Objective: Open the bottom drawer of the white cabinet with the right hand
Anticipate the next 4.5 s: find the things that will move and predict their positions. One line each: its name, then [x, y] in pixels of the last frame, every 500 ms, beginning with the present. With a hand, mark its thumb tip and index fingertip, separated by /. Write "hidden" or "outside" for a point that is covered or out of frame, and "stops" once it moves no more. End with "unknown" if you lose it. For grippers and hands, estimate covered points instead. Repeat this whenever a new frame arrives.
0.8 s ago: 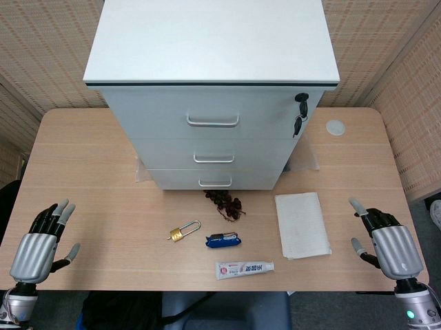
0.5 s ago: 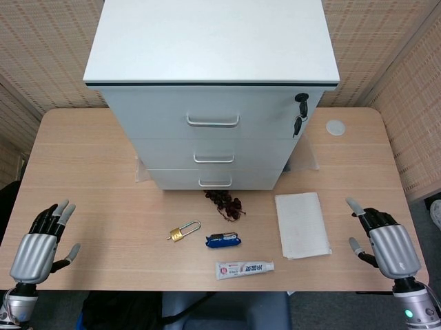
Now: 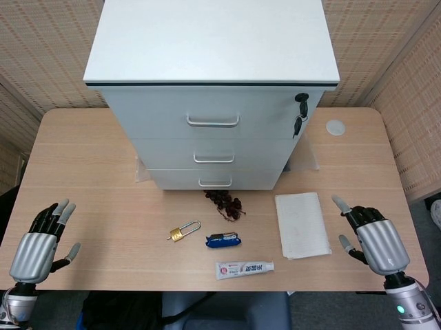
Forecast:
white cabinet drawer with handle: [215, 176] [215, 176] [215, 176] [215, 176] [215, 176] [215, 181] [215, 186] [215, 191] [215, 197] [215, 201]
right robot hand: [341, 237]/[333, 197] [302, 223]/[289, 192] [266, 211]/[250, 187] [247, 205]/[233, 183] [238, 202]/[225, 183] [238, 210]/[225, 192] [238, 218]/[225, 201] [238, 228]/[224, 213] [237, 239]/[222, 225] [236, 248]/[220, 233]

